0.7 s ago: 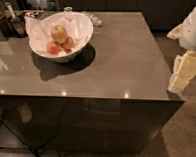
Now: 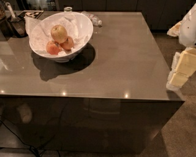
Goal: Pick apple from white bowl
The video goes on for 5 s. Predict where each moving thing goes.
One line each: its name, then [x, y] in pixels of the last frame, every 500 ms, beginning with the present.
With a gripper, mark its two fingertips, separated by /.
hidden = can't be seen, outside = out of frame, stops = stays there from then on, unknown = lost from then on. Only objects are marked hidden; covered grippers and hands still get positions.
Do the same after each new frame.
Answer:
robot gripper: [172, 88]/[168, 33] [150, 71]/[149, 21] [127, 55]/[130, 9] [108, 42]/[114, 1] [100, 37]/[106, 0] [86, 29]/[93, 0] [75, 21]/[83, 0] [69, 23]/[77, 0] [66, 25]/[74, 0] [61, 29]/[70, 0] [58, 32]/[67, 0]

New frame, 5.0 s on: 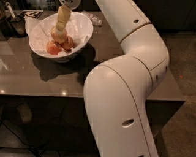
yellow-green apple: [59, 34] [59, 34] [59, 34] [59, 34] [59, 34] [59, 34] [59, 34] [59, 33] [58, 33] [58, 32] [53, 29]
robot gripper: [58, 32]/[67, 0] [60, 38]/[69, 8] [60, 41]/[69, 12] [58, 42]/[68, 14] [57, 44]/[68, 16] [56, 45]/[67, 17] [55, 45]/[66, 18] [55, 44]/[63, 24] [56, 42]/[61, 27] [56, 42]/[60, 27] [52, 39]/[56, 23]

